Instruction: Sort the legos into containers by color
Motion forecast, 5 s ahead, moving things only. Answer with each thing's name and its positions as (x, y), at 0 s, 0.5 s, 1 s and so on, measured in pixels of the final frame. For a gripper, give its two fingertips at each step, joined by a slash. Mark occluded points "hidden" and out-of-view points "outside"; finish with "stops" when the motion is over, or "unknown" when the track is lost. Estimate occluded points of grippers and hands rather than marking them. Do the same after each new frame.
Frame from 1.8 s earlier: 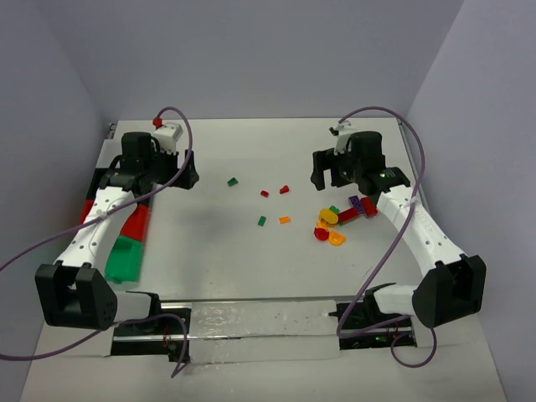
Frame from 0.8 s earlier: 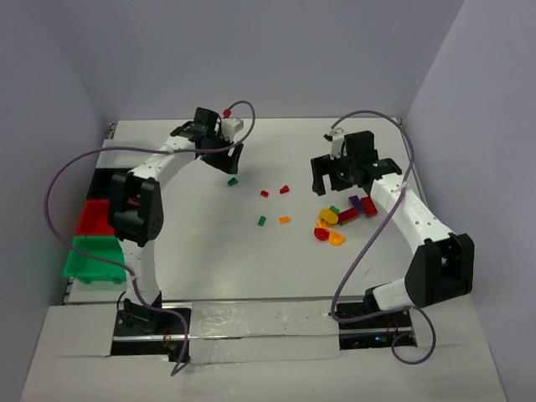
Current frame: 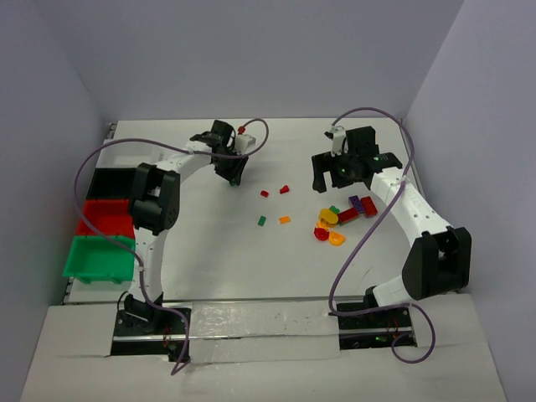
small green brick: (232, 182) (232, 183) (161, 213) (107, 239) (94, 249) hidden hidden hidden (121, 253) stops
small green brick: (262, 221) (262, 221) (262, 221) (262, 221) (262, 221) (262, 221) (262, 221) (262, 221) (262, 221) (261, 222) (221, 216)
robot's left gripper: (233, 180)/(239, 184) (233, 181)/(235, 183) (162, 184)/(165, 185) (105, 243)/(109, 243) (89, 258)/(93, 258) (78, 225)/(98, 226) (228, 184)/(237, 191) (264, 211)/(274, 216) (259, 214)/(269, 219) (261, 218)/(266, 221) (248, 214)/(249, 215)
robot's right gripper: (314, 187)/(338, 180) (314, 187)/(338, 180) (311, 188)/(334, 180) (307, 186)/(330, 178) (306, 185)/(328, 177) (306, 185)/(328, 177) (316, 184)/(340, 178) (338, 182)/(363, 181) stops

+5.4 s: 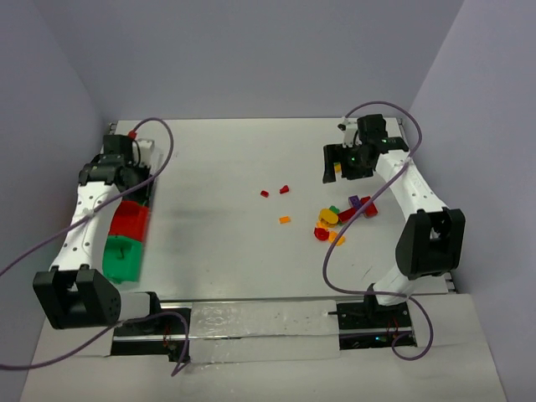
small green brick: (145, 202) (113, 233) (109, 248) hidden hidden hidden hidden hidden hidden hidden hidden
small red wedge brick: (284, 189) (284, 189) (284, 189) (284, 189) (284, 189) (284, 189) hidden (274, 190) (202, 187) (117, 196) hidden
robot's left gripper: (141, 198)/(144, 199) (104, 243)/(107, 243) (92, 249)/(115, 247) (118, 170)/(145, 175) (249, 160)/(264, 172) (274, 173)/(283, 183) (283, 185)/(291, 193) (283, 188)/(285, 190) (208, 162)/(211, 163) (110, 195)/(114, 195) (99, 218)/(103, 217)
robot's right gripper: (324, 181)/(348, 178) (321, 183)/(345, 180) (321, 183)/(346, 180) (322, 183)/(346, 180) (331, 181)/(355, 180) (341, 179)/(365, 180) (342, 179)/(367, 180) (342, 179)/(367, 180) (341, 177)/(366, 178) (338, 178)/(362, 178) (338, 172)/(362, 171)

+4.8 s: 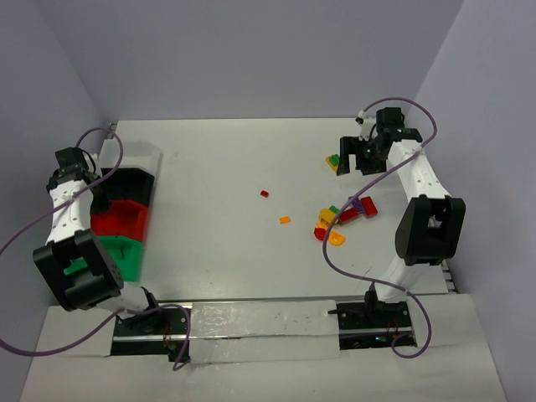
small red wedge brick: (102, 213) hidden hidden (116, 227) (116, 227) (116, 227) hidden (116, 227) stops
small red brick: (265, 193) (265, 193) (265, 193) (265, 193) (265, 193) (265, 193) (233, 187) (128, 191) (107, 210) (127, 216) (131, 217)
robot's left gripper: (101, 212)/(104, 211) (92, 214)/(107, 211) (195, 164)/(206, 169) (256, 177)/(266, 183) (262, 190)/(274, 195) (264, 192)/(270, 194) (239, 187)/(244, 189) (119, 188)/(125, 187) (102, 211)/(109, 210) (97, 212)/(113, 210) (130, 183)/(146, 184)
robot's right gripper: (338, 174)/(362, 174) (338, 172)/(362, 171) (337, 173)/(361, 173) (340, 180)/(365, 181) (340, 183)/(365, 183) (341, 183)/(365, 183) (340, 183)/(364, 183) (329, 182)/(353, 180) (325, 182)/(349, 179) (325, 182)/(349, 179) (336, 180)/(361, 176)

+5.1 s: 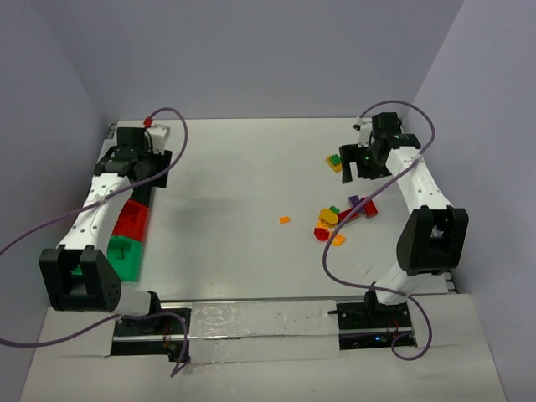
large red brick: (368, 207) (368, 207) (369, 207) (369, 202) (349, 180) (275, 180) (259, 187) (255, 189) (255, 188) (275, 172) (281, 168)
rounded purple and tan piece: hidden hidden hidden hidden (344, 183) (268, 184) (253, 191) (249, 194) (235, 191) (158, 160) (119, 145)
robot's left gripper: (149, 177)/(165, 180) (170, 176)/(185, 180) (171, 175)/(186, 179) (171, 175)/(186, 179) (184, 170)/(204, 176) (222, 173)/(230, 178) (242, 182)/(243, 189) (250, 189)/(250, 195) (240, 191)/(240, 195) (147, 154)/(154, 153) (114, 141)/(123, 140)
robot's right gripper: (344, 182)/(370, 178) (362, 200)/(385, 196) (364, 208)/(381, 204) (367, 210)/(377, 208) (350, 172)/(359, 170) (270, 184)/(274, 180) (257, 192)/(259, 188) (253, 195)/(255, 190) (255, 194)/(256, 190) (272, 176)/(277, 173) (277, 173)/(284, 169)

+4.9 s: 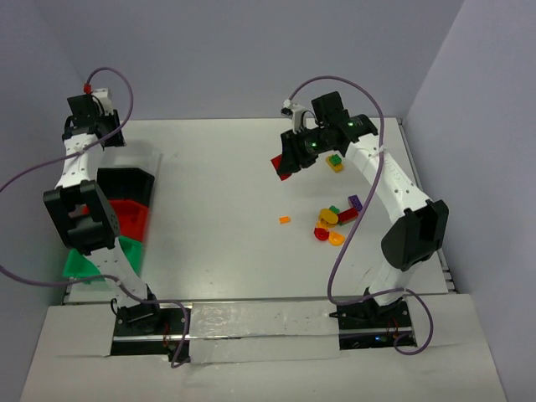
large red brick: (281, 168) (279, 170) (272, 171) (250, 169) (237, 180) (232, 190) (232, 191) (223, 190) (129, 188) (93, 203) (102, 215)
rounded purple and tan piece: (118, 144) (122, 149) (142, 157) hidden hidden hidden hidden hidden (140, 162) stops
robot's left gripper: (114, 140)/(123, 139) (118, 146)/(126, 145) (121, 140)/(140, 137) (180, 141)/(193, 146) (207, 162)/(215, 168) (221, 171)/(225, 176) (227, 177)/(228, 181) (222, 180)/(223, 182) (119, 180)/(128, 179) (79, 201)/(90, 200) (87, 202)/(97, 201)
robot's right gripper: (278, 173)/(284, 169) (276, 175)/(282, 171) (270, 177)/(277, 173) (250, 173)/(255, 170) (234, 187)/(238, 184) (230, 196)/(232, 192) (229, 196)/(230, 192) (229, 201)/(233, 191) (249, 191)/(260, 179) (263, 189)/(279, 176) (269, 189)/(287, 175)

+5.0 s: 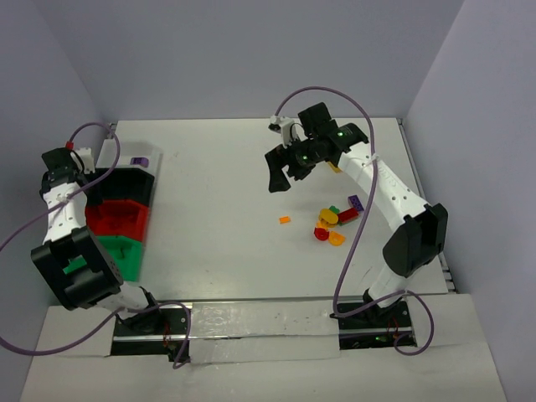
purple rectangular brick: (356, 203) (356, 203) (356, 203) (356, 203) (355, 201) (351, 194) (305, 154) (271, 153) (254, 158) (245, 160) (229, 158)
robot's left gripper: (89, 203)/(98, 202) (86, 193)/(107, 191) (111, 167)/(132, 169) (115, 167)/(136, 168) (116, 168)/(138, 170) (133, 166)/(155, 168) (193, 159)/(209, 163) (232, 165)/(246, 170) (239, 163)/(253, 167) (243, 158)/(251, 159) (232, 157)/(237, 158)
robot's right gripper: (271, 189)/(288, 175) (315, 196)/(335, 185) (347, 194)/(361, 188) (346, 196)/(361, 191) (345, 202)/(360, 197) (348, 202)/(357, 199) (302, 143)/(310, 145) (262, 144)/(270, 150) (248, 151)/(256, 157) (240, 152)/(248, 158) (236, 145)/(257, 160)

